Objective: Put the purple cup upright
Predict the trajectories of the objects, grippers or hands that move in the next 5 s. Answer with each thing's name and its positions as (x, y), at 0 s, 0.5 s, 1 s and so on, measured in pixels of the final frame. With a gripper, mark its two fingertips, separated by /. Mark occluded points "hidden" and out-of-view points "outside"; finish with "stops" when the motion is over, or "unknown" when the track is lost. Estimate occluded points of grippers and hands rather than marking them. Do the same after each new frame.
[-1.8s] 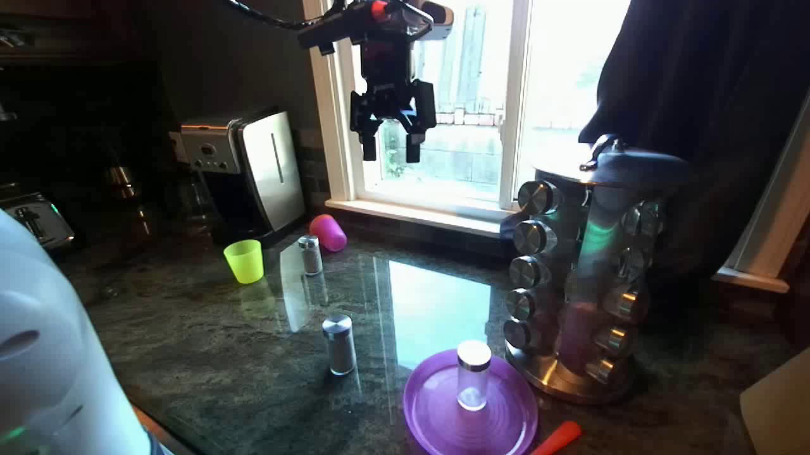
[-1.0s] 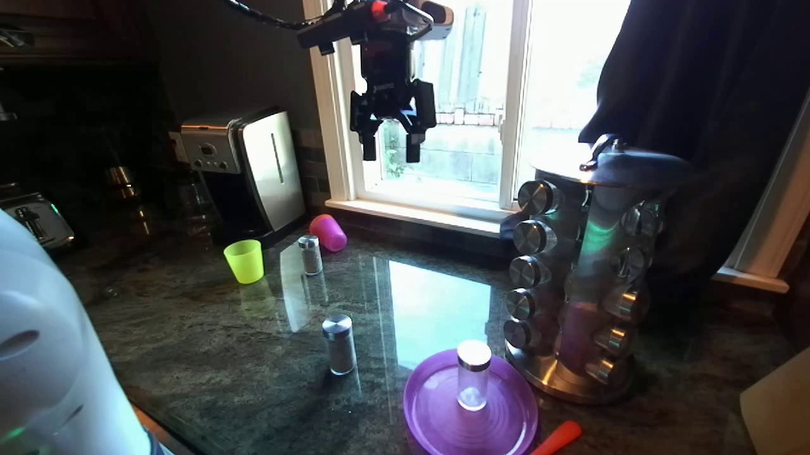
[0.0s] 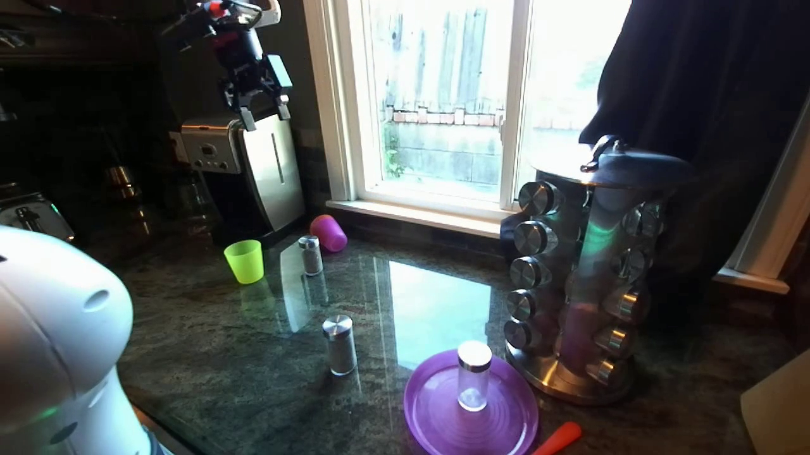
gripper: (287, 120)/(256, 131) (312, 142)/(290, 149) (316, 148)/(294, 154) (315, 172)/(295, 166) (327, 195)/(309, 187) (326, 208)/(308, 203) (332, 210)/(315, 207) (335, 213)/(318, 209) (337, 213)/(318, 209) (337, 220)/(318, 216) (334, 221)/(324, 218)

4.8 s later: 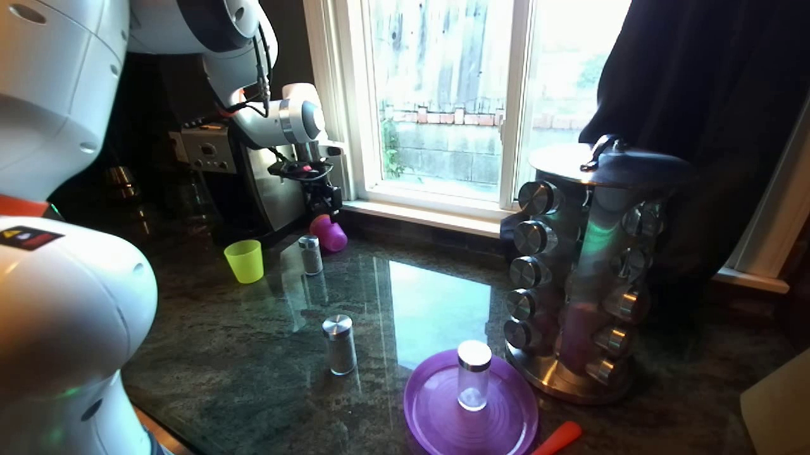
purple cup with orange inner cup: (328, 233) (321, 234) (314, 236) (309, 238) (307, 238) (305, 238) (309, 238) stops
gripper: (335, 222)/(321, 219) (334, 216)/(330, 215) (336, 217)/(336, 216) (328, 208)/(318, 207) (319, 205)/(299, 200) (317, 213)/(305, 206) (320, 216)/(310, 208) (325, 222)/(318, 213) (325, 226)/(319, 220) (325, 228)/(321, 225) (327, 232)/(326, 232)

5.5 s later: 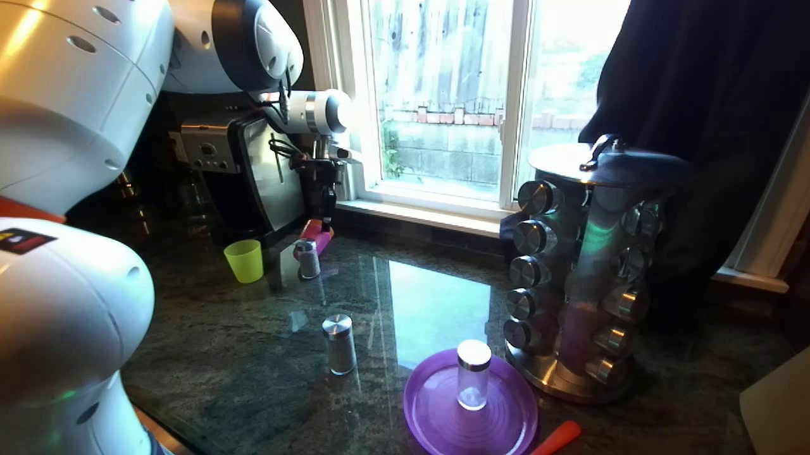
purple cup with orange inner cup: (314, 240) (311, 221) (321, 205) (344, 207) (367, 208) (377, 207) (410, 240) (445, 251) (467, 262) stops
gripper: (327, 232)/(326, 231) (324, 219)/(323, 219) (333, 200)/(333, 199) (349, 182)/(348, 181) (374, 198)/(374, 198) (382, 197)/(382, 196) (412, 230)/(412, 229) (447, 246)/(447, 245) (467, 259)/(467, 258) (467, 254)/(471, 243) (444, 231)/(442, 214)

